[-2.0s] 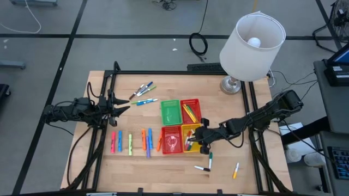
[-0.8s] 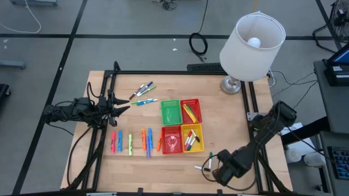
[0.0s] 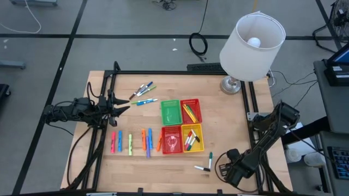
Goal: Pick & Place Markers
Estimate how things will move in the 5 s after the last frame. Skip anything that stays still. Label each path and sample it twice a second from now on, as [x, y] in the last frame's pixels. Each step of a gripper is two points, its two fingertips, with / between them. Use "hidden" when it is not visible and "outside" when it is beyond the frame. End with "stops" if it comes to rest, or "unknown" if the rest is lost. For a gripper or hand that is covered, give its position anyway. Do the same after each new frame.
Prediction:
white marker with yellow cap: hidden hidden hidden hidden hidden hidden hidden [211, 124] [211, 133] [209, 134] [203, 135]
robot's right gripper: [232, 170]/[237, 168] [233, 171]/[238, 169] [234, 170]/[234, 170] [233, 169]/[233, 169] [222, 150]/[222, 150] [217, 132]/[217, 132] [213, 124]/[213, 124] [208, 122]/[208, 122] [209, 133]/[209, 133] [205, 134]/[205, 134] [195, 138]/[195, 137]

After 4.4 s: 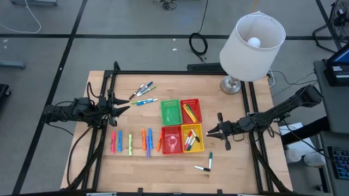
white marker with yellow cap: [210, 134] [205, 135] [199, 136] [194, 137] [194, 138] [191, 141] stops
robot's right gripper: [206, 134]/[206, 134] [197, 136]/[197, 136] [190, 138]/[190, 138] [190, 137]/[190, 136] [190, 137]/[190, 135] [190, 138]/[190, 134] [200, 158]/[199, 152] [205, 168]/[205, 163] [204, 172]/[203, 167] [203, 171]/[203, 166] [205, 165]/[205, 162]

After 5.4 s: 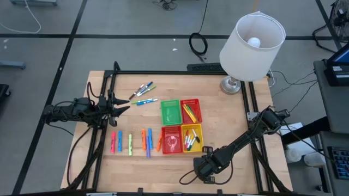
white marker with black cap: hidden hidden hidden [204, 159] [204, 158] [204, 153] [205, 142] [204, 134] [199, 136] [195, 136] [195, 136]
robot's right gripper: [204, 165]/[204, 161] [204, 163]/[204, 162] [204, 164]/[204, 163] [204, 162]/[204, 161] [207, 158]/[207, 157] [206, 155]/[206, 154] [207, 140]/[207, 139] [203, 134]/[203, 133] [196, 136]/[196, 135] [191, 138]/[191, 137] [191, 138]/[191, 137]

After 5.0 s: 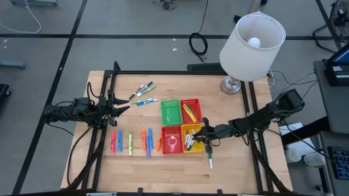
robot's right gripper: [191, 138]/[191, 137] [191, 138]/[191, 138] [192, 136]/[192, 135] [192, 137]/[192, 134] [192, 138]/[192, 134] [199, 156]/[199, 151] [212, 166]/[213, 162] [212, 160]/[214, 157] [208, 158]/[211, 154] [210, 158]/[213, 155] [213, 160]/[214, 156]

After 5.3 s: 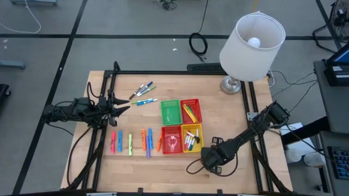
white marker with green cap: hidden hidden hidden hidden hidden hidden hidden [219, 143] [213, 142] [200, 139] [193, 138]
robot's right gripper: [215, 161]/[215, 156] [219, 160]/[219, 156] [221, 161]/[221, 156] [220, 161]/[220, 157] [220, 160]/[220, 159] [220, 159]/[220, 159] [221, 151]/[221, 151] [222, 146]/[222, 145] [213, 143]/[213, 142] [197, 139]/[197, 139] [191, 136]/[191, 136]

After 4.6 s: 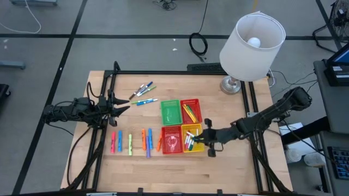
white marker with green cap: [197, 139] [192, 137] stops
robot's right gripper: [194, 140]/[194, 140] [190, 136]/[190, 136] [185, 138]/[185, 138] [191, 135]/[191, 134] [191, 135]/[191, 134] [191, 137]/[192, 133] [205, 125]/[205, 121] [211, 118]/[211, 116] [215, 117]/[215, 115] [218, 118]/[218, 117] [218, 119]/[218, 119]

